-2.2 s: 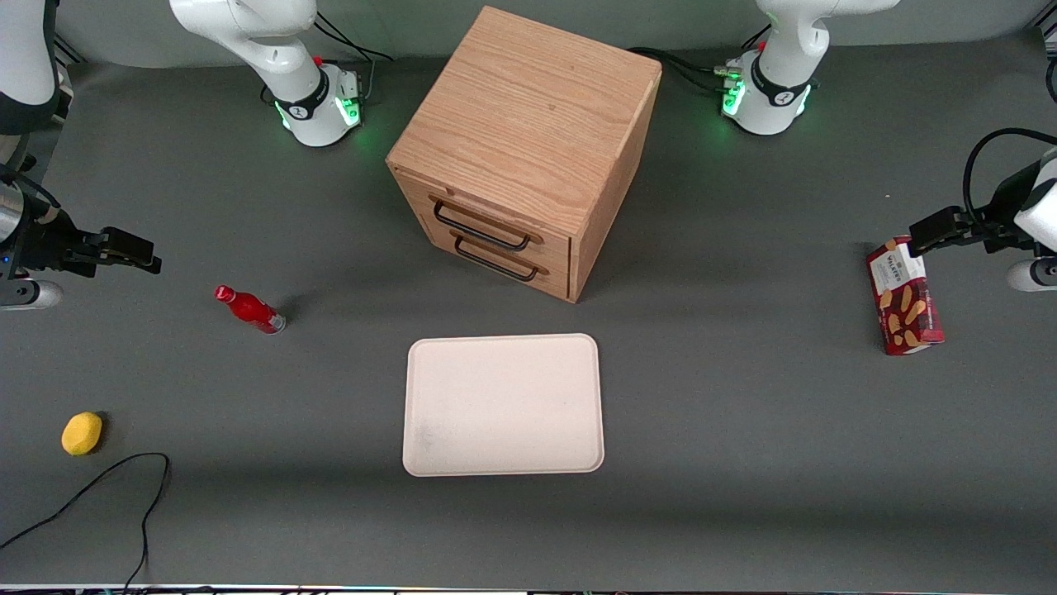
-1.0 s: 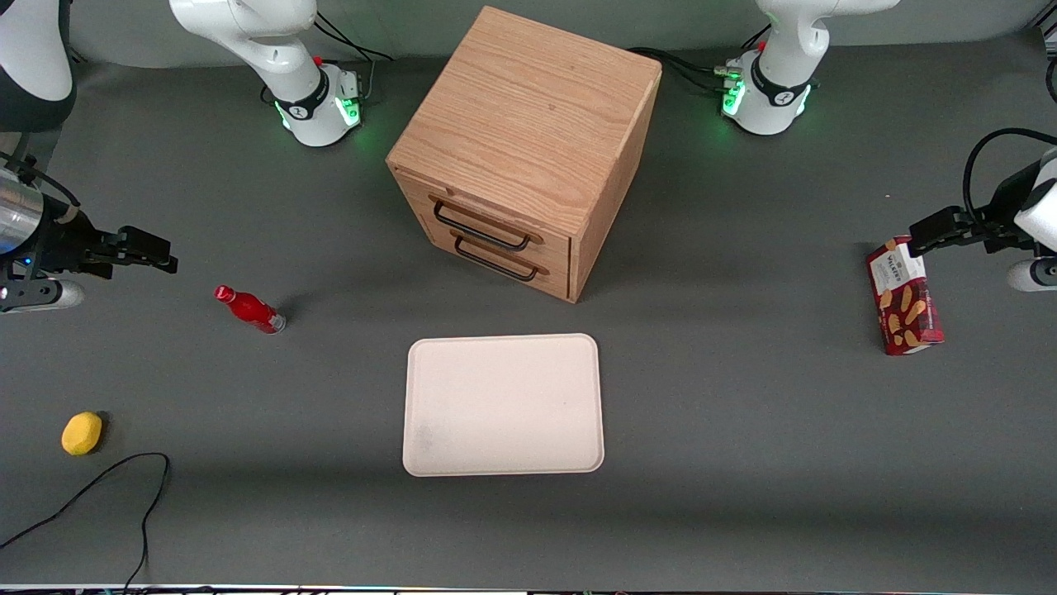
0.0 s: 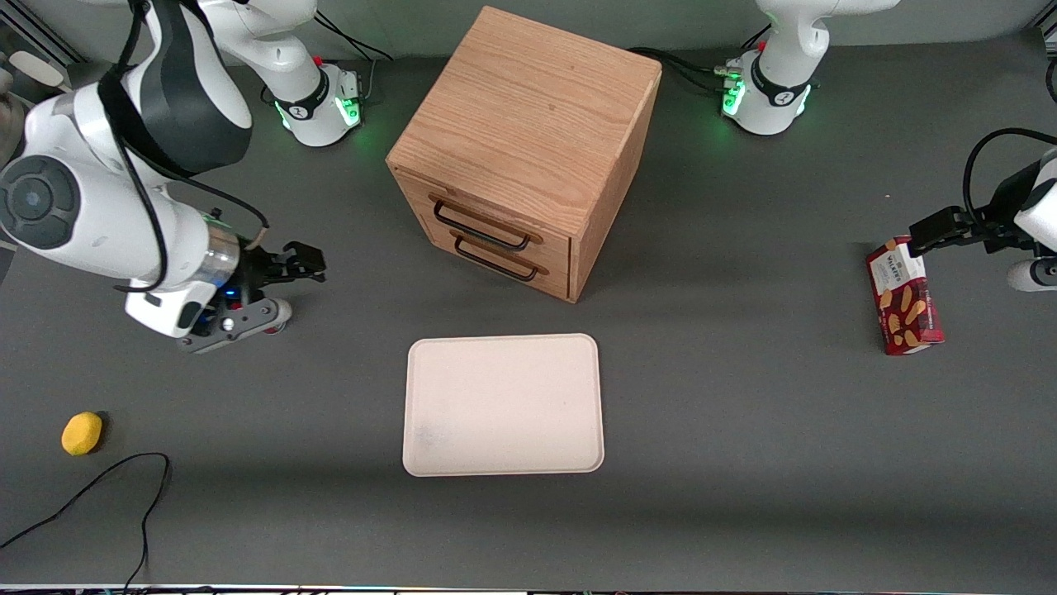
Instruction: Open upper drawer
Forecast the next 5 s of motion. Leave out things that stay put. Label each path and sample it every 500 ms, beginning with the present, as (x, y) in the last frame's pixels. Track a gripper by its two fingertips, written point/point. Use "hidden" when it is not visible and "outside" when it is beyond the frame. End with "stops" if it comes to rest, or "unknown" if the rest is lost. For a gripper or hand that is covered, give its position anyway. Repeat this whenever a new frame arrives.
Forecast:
wooden upper drawer with black handle: (517, 159) (517, 159) (517, 159) (517, 159) (517, 159) (517, 159) (517, 159) (517, 159) (515, 164) (509, 175) (506, 182)
gripper: (266, 298)/(320, 276) (361, 288)/(407, 255) (416, 281)/(453, 240) (438, 277)/(469, 233) (448, 271)/(477, 227) (454, 266)/(482, 222) (458, 270)/(482, 224) (460, 279)/(481, 232) (457, 285)/(477, 238) (445, 294)/(467, 248) (441, 304)/(464, 257)

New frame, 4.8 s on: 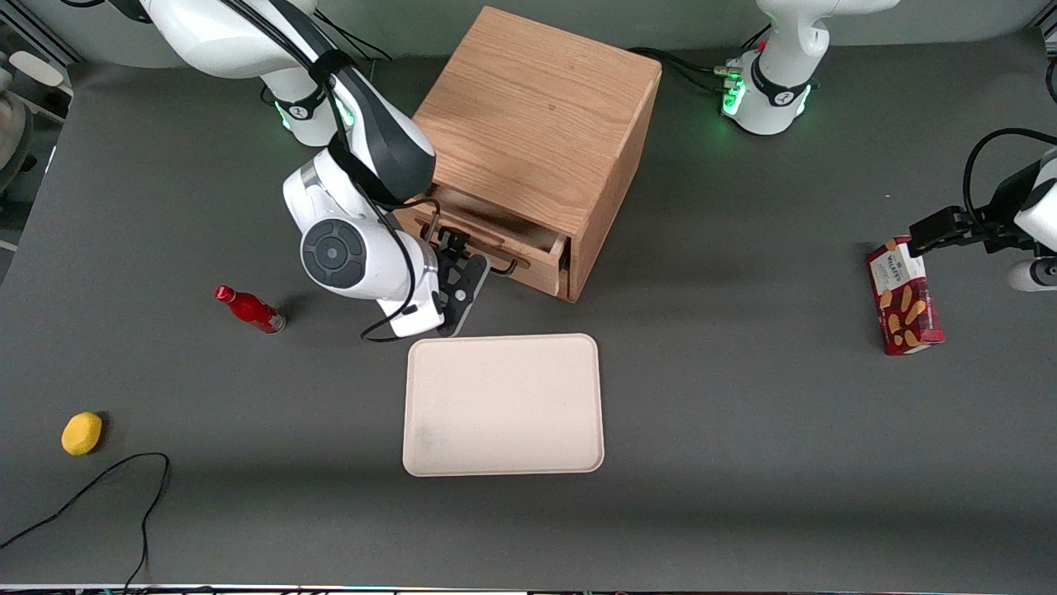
wooden upper drawer with black handle: (507, 180) (504, 185) (501, 191) (499, 193) (496, 201) (492, 209) (488, 217) (483, 224) (481, 230) (476, 239) (473, 246)
gripper: (442, 300)/(464, 253) (440, 306)/(463, 259) (435, 315)/(460, 269) (434, 319)/(459, 273) (430, 326)/(455, 280) (426, 333)/(452, 287) (420, 340)/(447, 295) (410, 349)/(438, 304) (410, 354)/(438, 309) (404, 364)/(434, 319) (400, 372)/(431, 328)

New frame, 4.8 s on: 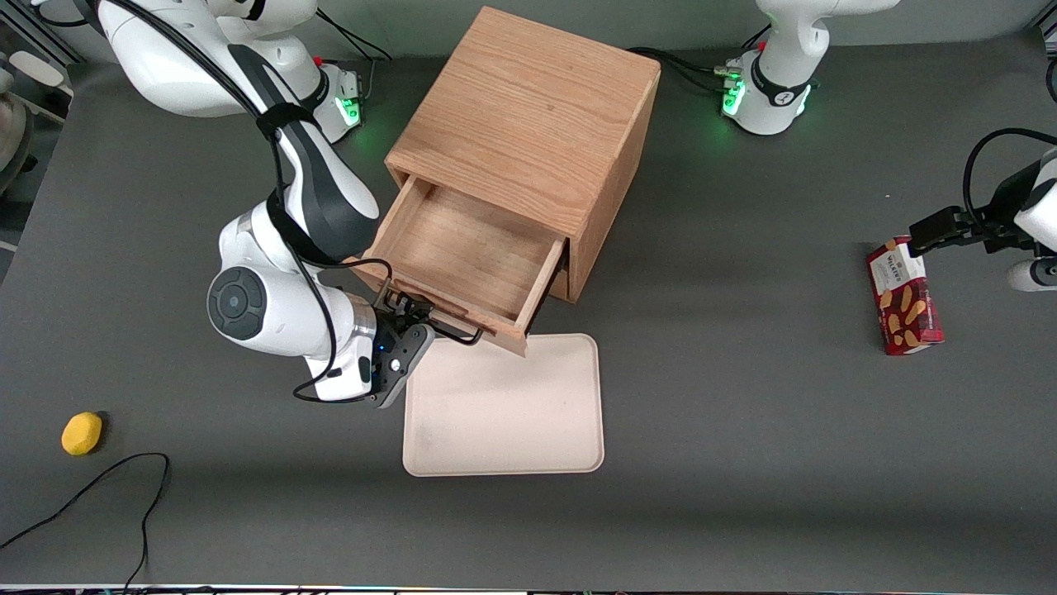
wooden upper drawer with black handle: (474, 243) (470, 252) (466, 259) (462, 267) (458, 276) (454, 284) (451, 290) stops
gripper: (402, 369)/(432, 324) (396, 377)/(427, 333) (388, 386)/(420, 342) (387, 395)/(419, 350) (375, 404)/(408, 360) (366, 411)/(401, 367) (359, 417)/(395, 374) (356, 418)/(392, 376) (353, 422)/(390, 379) (343, 428)/(382, 383) (288, 422)/(332, 384)

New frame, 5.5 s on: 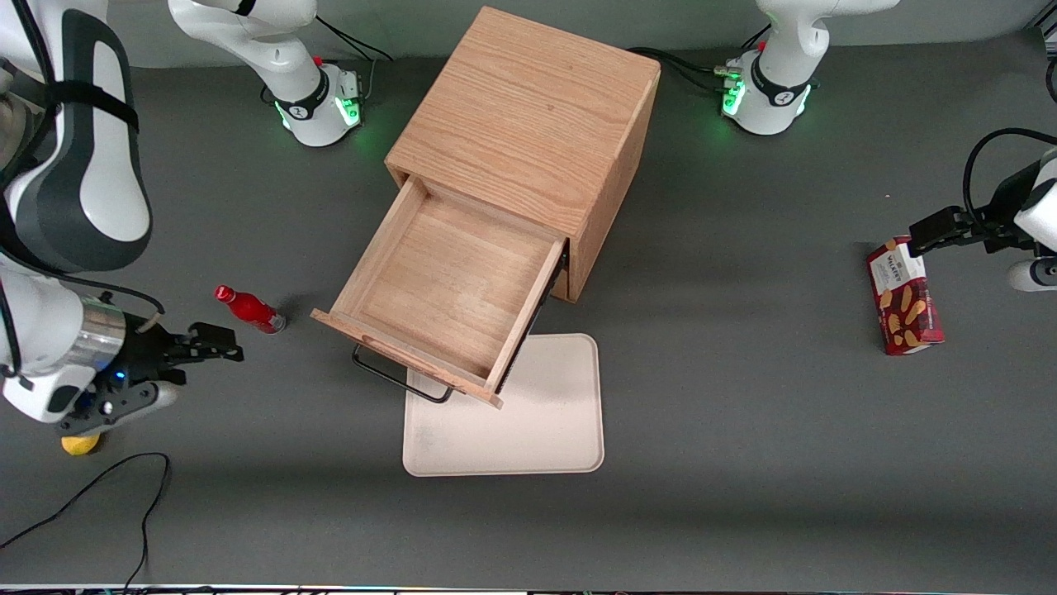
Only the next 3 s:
gripper: (187, 378)/(240, 356) (143, 318)/(199, 311) (147, 278)/(198, 286) (132, 276)/(186, 280) (97, 273)/(153, 271) stops

